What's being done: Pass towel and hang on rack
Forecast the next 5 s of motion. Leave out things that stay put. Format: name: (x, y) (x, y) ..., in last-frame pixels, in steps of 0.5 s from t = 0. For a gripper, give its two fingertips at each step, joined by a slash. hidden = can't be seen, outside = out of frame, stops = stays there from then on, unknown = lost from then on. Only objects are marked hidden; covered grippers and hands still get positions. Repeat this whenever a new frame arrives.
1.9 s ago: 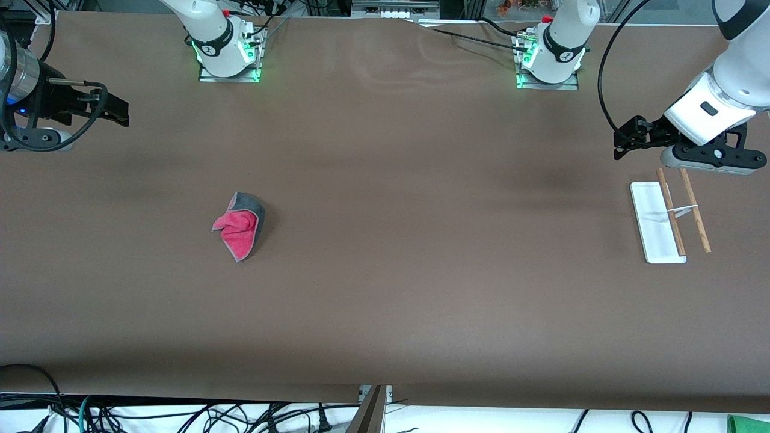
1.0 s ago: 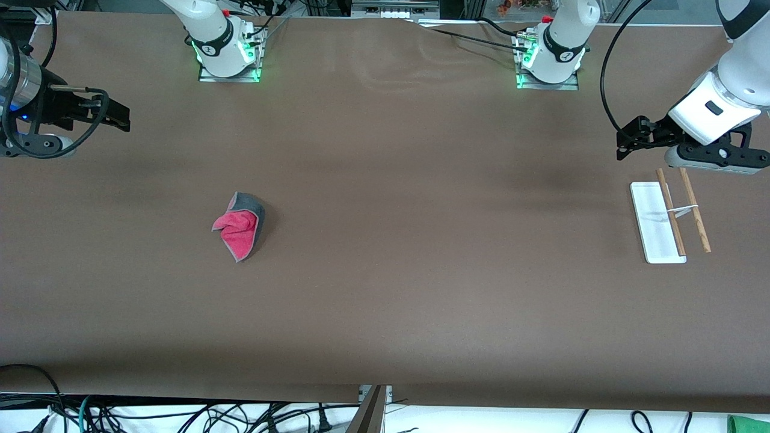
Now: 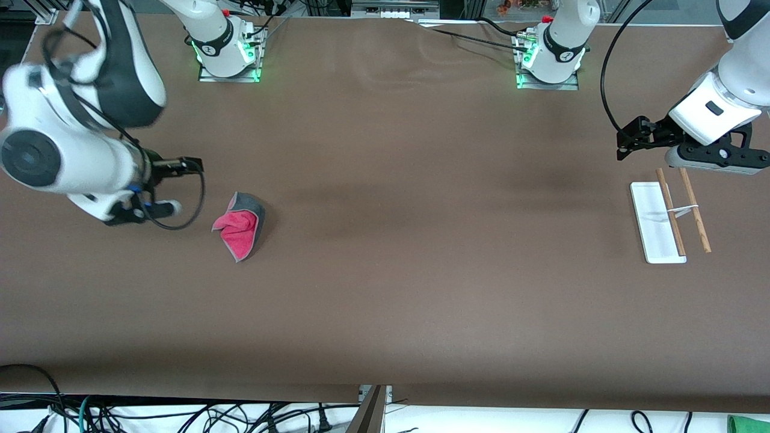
pink and grey towel: (241, 225) (241, 225) (241, 225) (241, 225) (241, 225) (242, 224) (244, 222) (266, 214) (289, 207) (318, 194) (372, 167)
robot's left gripper: (620, 156)/(667, 162) (619, 156)/(666, 162) (621, 156)/(668, 162) (620, 156)/(668, 162) (622, 158)/(670, 163) (623, 158)/(671, 163) (622, 156)/(670, 162) (621, 155)/(668, 161) (618, 155)/(665, 161) (616, 162)/(661, 167) (604, 153)/(646, 163)
robot's right gripper: (154, 175)/(195, 169) (202, 213)/(229, 191) (219, 222)/(235, 193) (224, 213)/(238, 185) (228, 214)/(242, 185) (235, 209)/(244, 189) (239, 197)/(239, 197) (239, 194)/(239, 194) (254, 185)/(255, 184) (300, 165)/(300, 165) (356, 134)/(356, 133)

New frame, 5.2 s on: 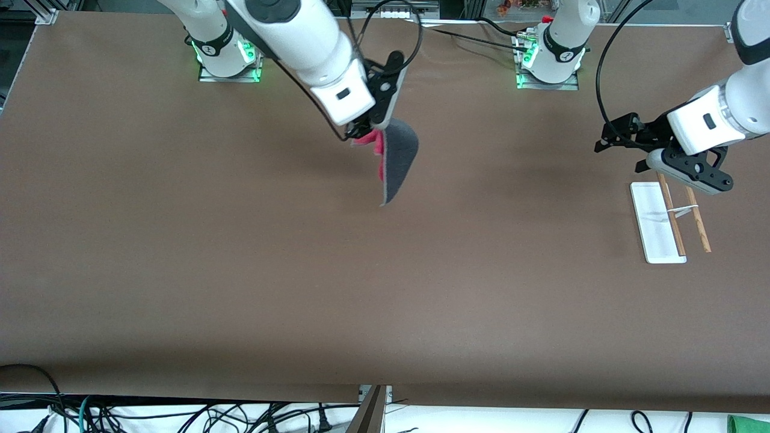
pink and grey towel: (393, 158) (437, 129) (442, 131) (443, 133) (444, 129) (445, 126) (443, 126) (440, 127) (441, 179) (487, 190) (562, 188)
robot's left gripper: (597, 148)/(635, 166) (557, 136)/(573, 170) (518, 149)/(514, 187) (494, 151)/(480, 191) (465, 156)/(449, 191) (462, 148)/(443, 179) (453, 140)/(440, 159) (451, 152)/(451, 153) (455, 155)/(454, 156) (492, 163)/(492, 163) (594, 165)/(594, 166)
robot's right gripper: (377, 127)/(378, 126) (426, 99)/(426, 98) (432, 100)/(433, 99) (430, 106)/(430, 105) (431, 102)/(431, 101) (431, 101)/(430, 100) (430, 102)/(430, 102) (427, 109)/(427, 108) (426, 120)/(423, 104) (413, 132)/(409, 94) (291, 195)/(307, 153)

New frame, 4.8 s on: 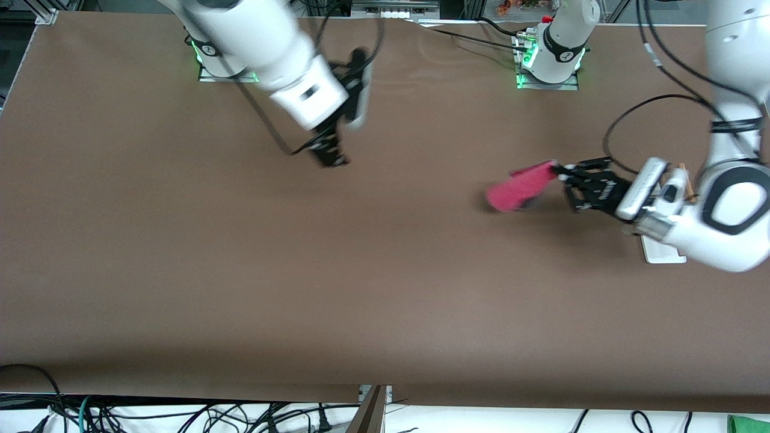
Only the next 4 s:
pink and grey towel: (521, 189) (633, 187) (686, 181) (688, 187) (674, 190) stops
robot's left gripper: (551, 167)/(551, 168) (678, 159)/(677, 160) (740, 171)/(740, 172) (759, 207)/(759, 208) (738, 213)/(741, 224) outside (747, 189)/outside (673, 190)/(712, 210) (611, 164)/(657, 169)
robot's right gripper: (345, 163)/(352, 122) (171, 236)/(205, 198) (47, 212)/(99, 188) (71, 140)/(119, 148) (74, 120)/(123, 126) (74, 118)/(123, 123) (74, 125)/(123, 129) stops

